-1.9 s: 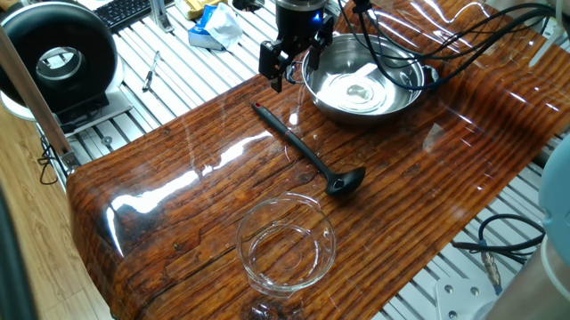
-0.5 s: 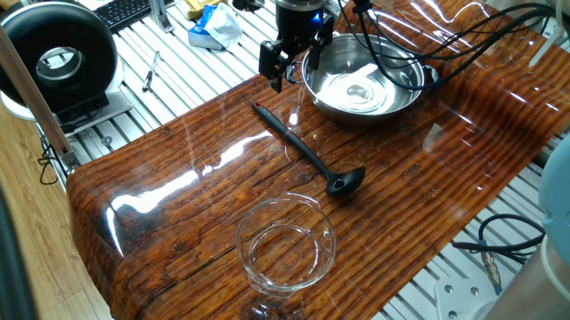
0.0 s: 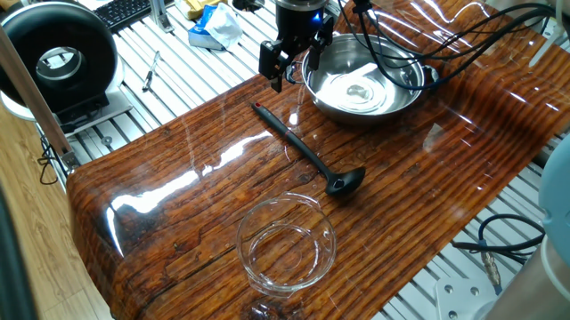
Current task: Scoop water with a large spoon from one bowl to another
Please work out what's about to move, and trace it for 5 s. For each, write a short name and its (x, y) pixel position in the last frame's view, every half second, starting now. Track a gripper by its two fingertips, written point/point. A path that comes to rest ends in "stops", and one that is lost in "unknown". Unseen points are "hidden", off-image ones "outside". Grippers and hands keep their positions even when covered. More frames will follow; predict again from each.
gripper: (277, 89)/(311, 70) (277, 89)/(311, 70) (277, 89)/(311, 70) (291, 85)/(292, 84) (279, 83)/(279, 83) (277, 86)/(278, 86) (282, 92)/(282, 92) (284, 101)/(285, 100) (284, 106)/(284, 106) stops

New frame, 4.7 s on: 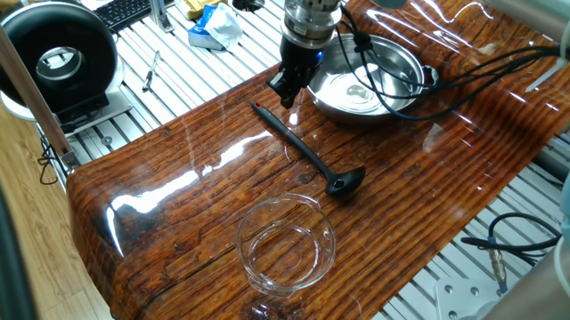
gripper: (284, 106)/(284, 106) (285, 105)/(285, 105) (285, 104)/(285, 103) (284, 103)/(285, 102) (285, 101)/(285, 101) (286, 100)/(286, 100) (289, 92)/(289, 92) (290, 84)/(290, 83) (288, 97)/(288, 97) (285, 105)/(285, 104) (293, 112)/(293, 112)

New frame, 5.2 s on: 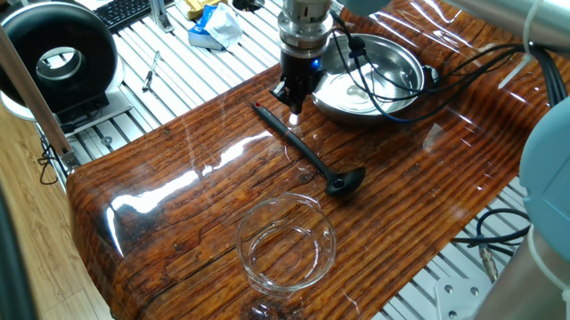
gripper: (293, 113)/(293, 113) (284, 113)/(291, 109) (278, 119)/(289, 113) (275, 122)/(287, 114) (271, 125)/(283, 117) (267, 127)/(280, 118) (266, 125)/(278, 117) (268, 128)/(280, 120) (268, 129)/(280, 121) (268, 129)/(279, 122) (272, 125)/(274, 124)

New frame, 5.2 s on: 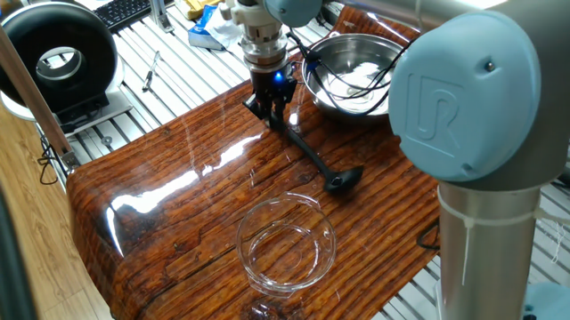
black ladle: (312, 155) (309, 154) (312, 150) (321, 143) (331, 135) (335, 129) (337, 128) (332, 130) (328, 132) (329, 132) (338, 124)
gripper: (273, 123)/(273, 123) (271, 121)/(272, 121) (271, 117)/(272, 117) (277, 113)/(277, 113) (283, 111)/(284, 110) (287, 107)/(287, 107) (288, 105)/(288, 105) (283, 109)/(284, 108) (274, 110)/(274, 110) (277, 111)/(278, 110) (282, 105)/(282, 105)

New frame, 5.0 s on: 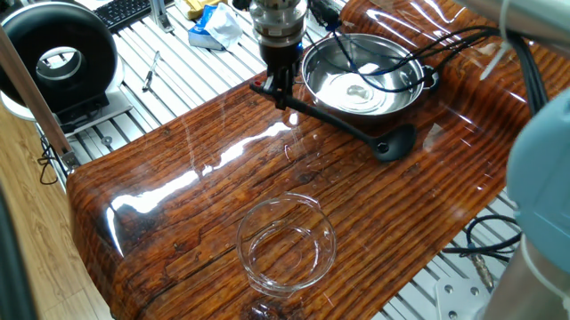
black ladle: (338, 124) (345, 119) (336, 120) (341, 118) (344, 113) (337, 93) (313, 65) (305, 57) (302, 57) (305, 63) (308, 69)
gripper: (283, 105)/(283, 104) (288, 100)/(289, 100) (278, 100)/(279, 100) (282, 103)/(282, 103) (284, 97)/(284, 96) (274, 85)/(275, 85) (261, 73)/(261, 72) (257, 69)/(257, 68) (257, 70)/(256, 70) (262, 74)/(261, 73) (266, 80)/(265, 80)

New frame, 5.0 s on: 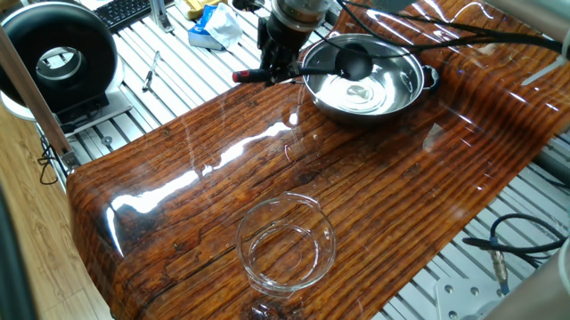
black ladle: (308, 69) (309, 84) (317, 87) (325, 89) (327, 91) (329, 94) (342, 94) (347, 92) stops
gripper: (266, 80)/(265, 79) (267, 90)/(267, 89) (275, 92)/(275, 92) (282, 94)/(282, 93) (285, 95)/(285, 95) (286, 98)/(285, 97) (295, 100)/(295, 99) (304, 98)/(304, 98) (306, 97)/(306, 97) (303, 102)/(303, 101) (296, 103)/(296, 103)

